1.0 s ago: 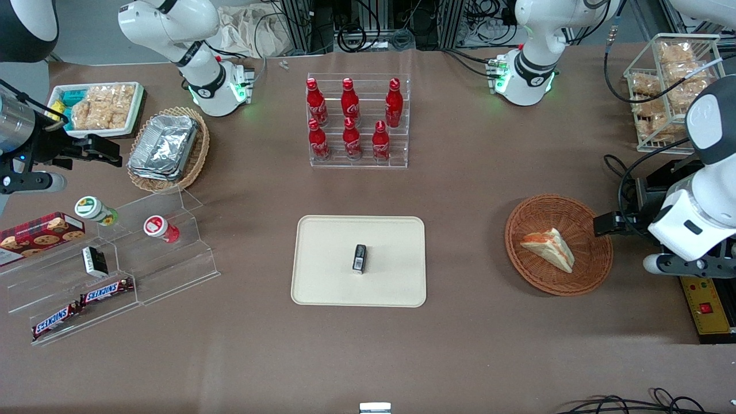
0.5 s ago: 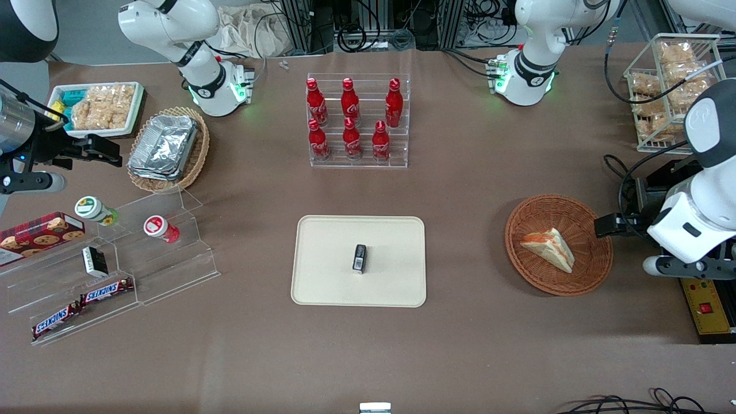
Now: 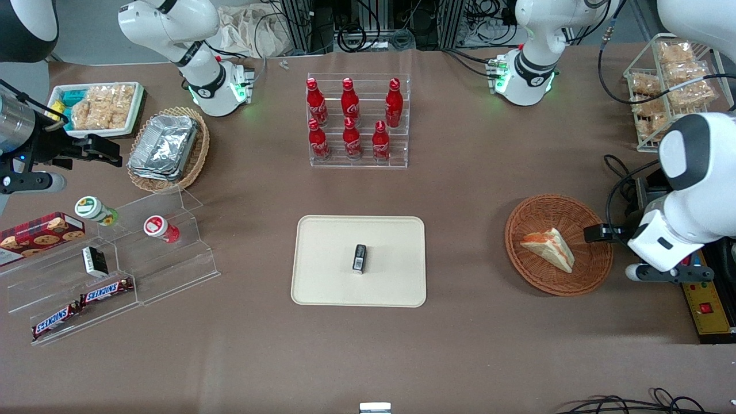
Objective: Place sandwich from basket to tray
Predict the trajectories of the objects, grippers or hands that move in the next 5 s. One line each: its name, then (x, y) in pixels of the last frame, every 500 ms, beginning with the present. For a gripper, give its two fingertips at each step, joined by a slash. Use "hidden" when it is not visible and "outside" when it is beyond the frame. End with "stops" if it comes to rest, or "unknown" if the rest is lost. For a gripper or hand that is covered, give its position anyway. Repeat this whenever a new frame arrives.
wrapped triangular sandwich: (550, 247) (550, 247) (550, 247) (550, 247) (549, 246) (555, 242) (533, 246) (486, 253) (441, 257) (411, 256) (411, 256)
gripper: (588, 245)/(628, 245) (574, 248)/(606, 237) (561, 256)/(585, 238) (550, 259)/(571, 240) (550, 255)/(564, 242) (553, 246)/(558, 243) (547, 250)/(552, 247) (481, 255)/(487, 255) (429, 257)/(435, 258) (406, 252)/(411, 254) (407, 254)/(413, 256)

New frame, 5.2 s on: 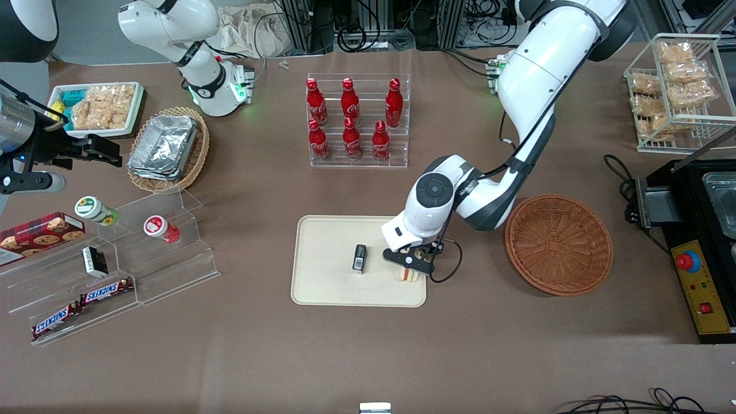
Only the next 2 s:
gripper: (404, 252)/(417, 257) (397, 249)/(427, 259) (439, 252)/(475, 256) (505, 255)/(546, 255) (563, 241)/(606, 242)

